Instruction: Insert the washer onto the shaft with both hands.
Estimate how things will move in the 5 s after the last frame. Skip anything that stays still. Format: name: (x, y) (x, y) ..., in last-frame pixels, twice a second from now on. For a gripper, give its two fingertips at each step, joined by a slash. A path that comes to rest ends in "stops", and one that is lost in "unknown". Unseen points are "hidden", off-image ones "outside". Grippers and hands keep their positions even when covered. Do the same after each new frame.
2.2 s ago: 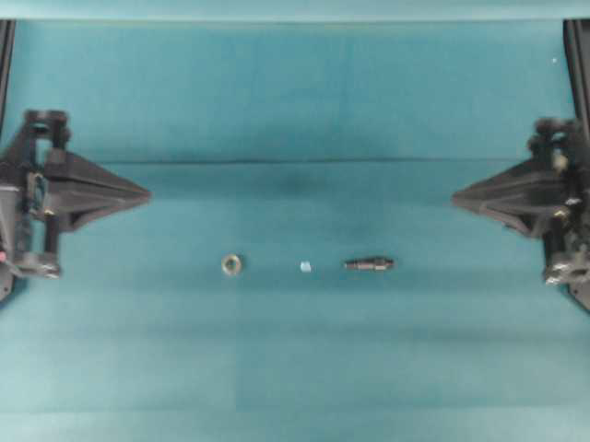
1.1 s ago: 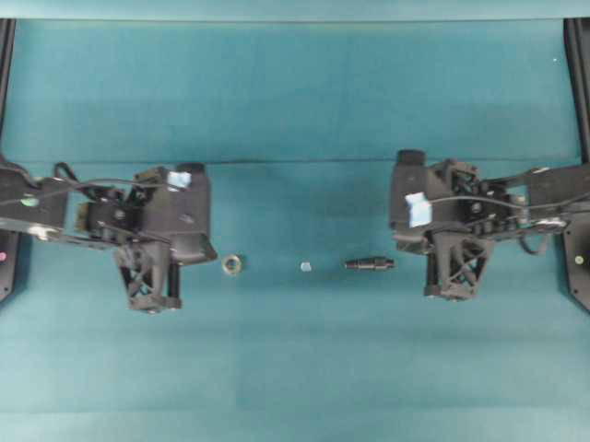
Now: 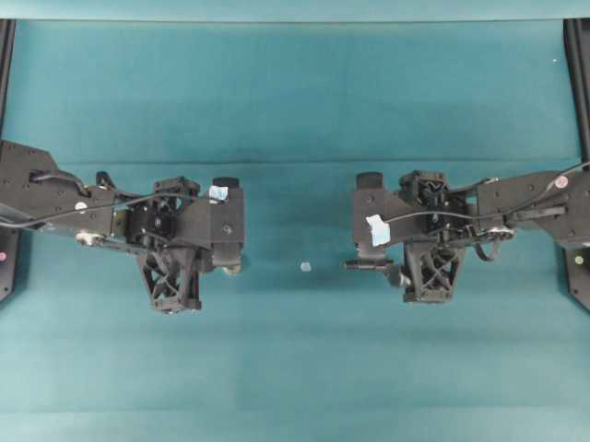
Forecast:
robot's left gripper: (228, 256)/(228, 265) (229, 235)/(230, 288) (235, 240)/(236, 291) (239, 241)/(241, 292) (239, 241)/(241, 292) (240, 241)/(241, 292) (240, 241)/(241, 292) (245, 245)/(246, 294) (244, 251)/(245, 287) (239, 260)/(239, 280) (239, 260)/(239, 280)
robot's right gripper: (389, 267)/(388, 241) (386, 289)/(383, 236) (385, 293)/(382, 241) (385, 295)/(381, 244) (384, 296)/(380, 245) (380, 289)/(378, 240) (384, 289)/(382, 241) (385, 283)/(383, 246) (385, 282)/(383, 248) (387, 272)/(387, 265) (387, 272)/(387, 265)

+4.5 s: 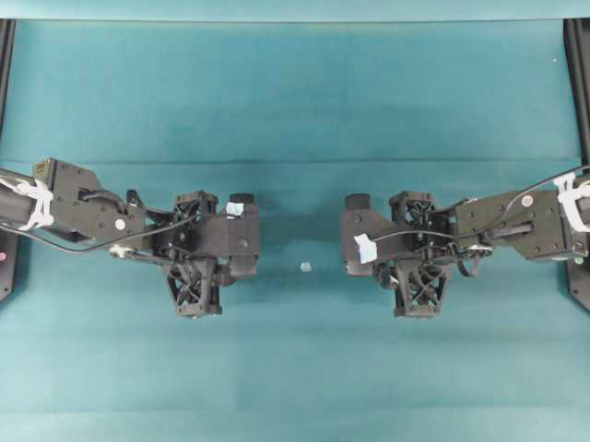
silver metal washer: hidden hidden hidden hidden hidden (251, 251) (264, 244) (272, 236) (280, 228) (287, 230) (293, 232)
dark metal shaft: (369, 264) (369, 264) (370, 258) (371, 254) (368, 248) (351, 242) (335, 234) (333, 236) (330, 239) (333, 245) (331, 246)
robot's left gripper: (239, 260)/(239, 280) (239, 260)/(239, 280) (239, 260)/(239, 280) (239, 260)/(239, 280) (254, 249)/(255, 269) (259, 239)/(261, 260) (274, 220)/(275, 241) (277, 208)/(278, 228) (280, 210)/(281, 230) (286, 216)/(288, 235) (293, 217)/(295, 236)
robot's right gripper: (387, 272)/(387, 265) (387, 272)/(387, 265) (388, 264)/(388, 257) (388, 256)/(387, 250) (385, 250)/(384, 244) (368, 249)/(368, 243) (355, 241)/(355, 235) (348, 244)/(348, 238) (346, 246)/(347, 240) (350, 252)/(350, 246) (347, 253)/(347, 246)

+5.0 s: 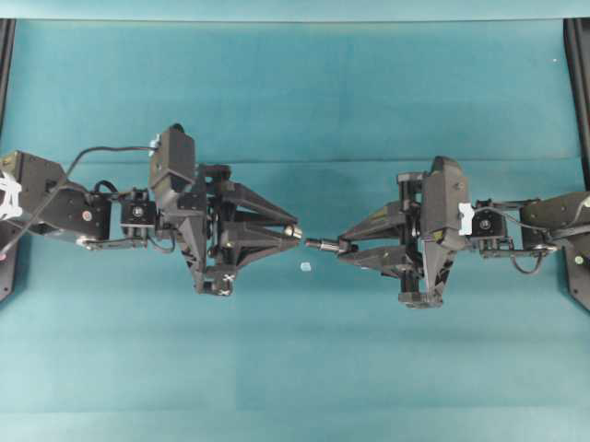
silver metal washer: (293, 232) (295, 234) (296, 236) (298, 235) (313, 235) (324, 237) (325, 236) (320, 232) (321, 234) stops
dark metal shaft: (331, 246) (321, 244) (319, 243) (318, 240) (318, 238) (319, 238) (319, 237) (317, 233) (317, 235) stops
robot's left gripper: (293, 217)/(295, 236) (296, 219)/(298, 239) (296, 221)/(298, 240) (296, 220)/(299, 240) (313, 219)/(316, 238) (327, 225)/(330, 244) (326, 225)/(329, 244) (320, 214)/(324, 233) (312, 196)/(323, 239) (317, 194)/(327, 237) (301, 206)/(310, 253)
robot's right gripper: (347, 253)/(347, 246) (336, 251)/(336, 245) (334, 251)/(334, 244) (332, 246)/(332, 240) stops

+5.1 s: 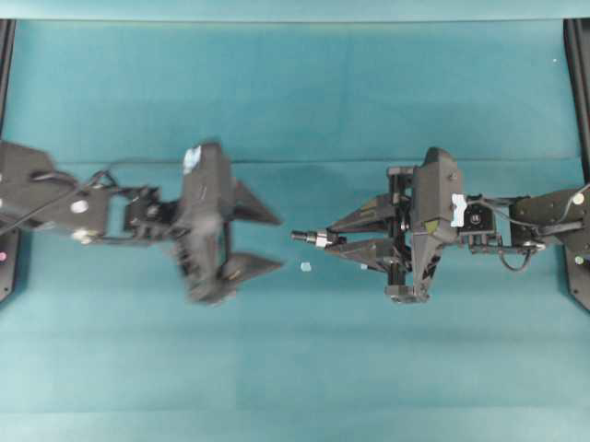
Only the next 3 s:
robot's left gripper: (290, 213)/(296, 262) (235, 226)/(234, 278) stops

